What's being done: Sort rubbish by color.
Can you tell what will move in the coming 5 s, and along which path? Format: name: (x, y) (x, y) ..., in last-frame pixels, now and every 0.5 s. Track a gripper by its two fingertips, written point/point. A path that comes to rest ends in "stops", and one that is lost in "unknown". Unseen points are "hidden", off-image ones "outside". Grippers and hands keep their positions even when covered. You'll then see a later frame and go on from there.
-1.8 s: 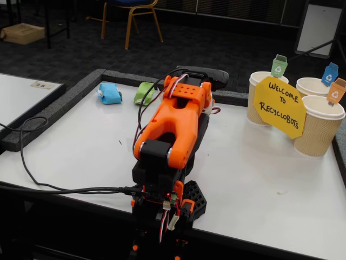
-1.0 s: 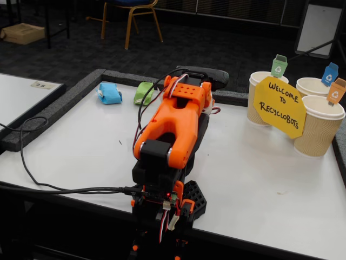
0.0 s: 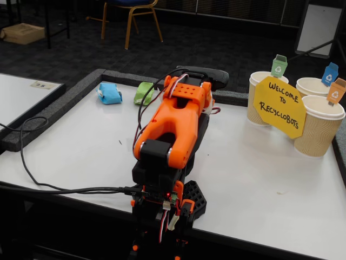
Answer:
gripper: (197, 139)/(197, 139) (195, 139)/(195, 139) (195, 139)/(195, 139) (196, 139)/(196, 139) (206, 107)/(206, 106) (205, 83)/(205, 83) (179, 78)/(179, 78) (157, 81)/(157, 81) (160, 68)/(159, 67) (167, 75)/(164, 71) (178, 81)/(172, 77)

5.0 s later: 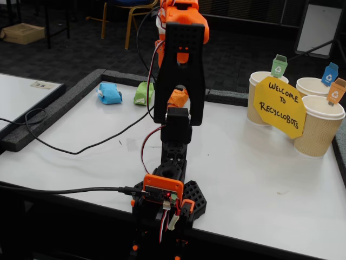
orange paper packet: (178, 99) (178, 99) (178, 99) (178, 99) (178, 99) (179, 98) (182, 98) (185, 96) (185, 83) hidden (231, 54)
gripper: (178, 81)/(172, 77) (185, 86)/(177, 82) (192, 95)/(178, 89) (185, 95)/(171, 88) (187, 111)/(173, 105) (189, 107)/(178, 102) (189, 107)/(186, 105) (195, 102)/(192, 101) (192, 89)/(190, 88) (199, 80)/(198, 77) (224, 69)/(223, 65)

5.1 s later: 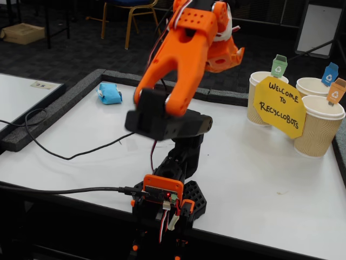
orange paper packet: (231, 54) (253, 42) (261, 41) (292, 51) (319, 72) (327, 90) (322, 102) (318, 113) stops
gripper: (228, 67)/(228, 63) (249, 55)/(249, 51) (258, 55)/(258, 50) (283, 65)/(285, 61) (316, 84)/(317, 81) (325, 85)/(329, 80) (325, 86)/(331, 77) (322, 89)/(326, 82) (272, 62)/(274, 58) (182, 44)/(181, 40) (145, 53)/(143, 49)

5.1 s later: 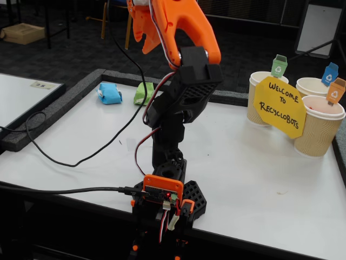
green paper packet: (144, 94) (144, 94) (144, 94) (144, 94) (144, 94) (144, 94) (144, 94) (144, 94) (152, 94) (155, 94) (147, 78)
gripper: (145, 53)/(143, 49) (143, 54)/(139, 48) (138, 61)/(131, 56) (139, 63)/(135, 61) (152, 67)/(146, 64) (155, 81)/(147, 79) (153, 88)/(141, 85) (165, 93)/(151, 89) (164, 97)/(155, 95) (161, 94)/(159, 93) (153, 81)/(151, 79)

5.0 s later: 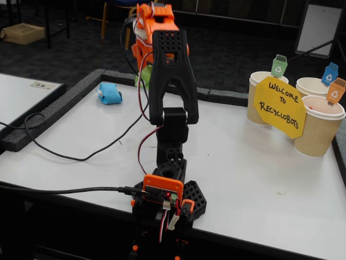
green paper packet: (147, 78) (152, 66) (199, 29) (217, 28) (239, 38) (255, 44) (262, 44) (264, 45) (265, 50) (272, 56) (275, 59)
gripper: (153, 81)/(151, 79) (163, 72)/(162, 70) (194, 40)/(193, 37) (211, 37)/(211, 34) (239, 52)/(239, 49) (249, 54)/(249, 51) (260, 59)/(260, 56) (264, 44)/(264, 42) (268, 64)/(269, 62) (278, 60)/(278, 57) (277, 66)/(279, 61)

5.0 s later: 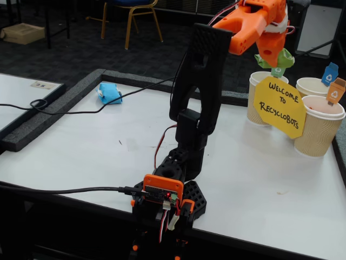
gripper: (277, 66)/(279, 61) (274, 70)/(277, 64) (240, 45)/(240, 43) (204, 30)/(204, 27) (170, 56)/(169, 48) (147, 63)/(144, 55) (139, 75)/(135, 69) (132, 88)/(126, 85) (120, 79)/(112, 76) (118, 83)/(100, 79) (121, 90)/(103, 87)

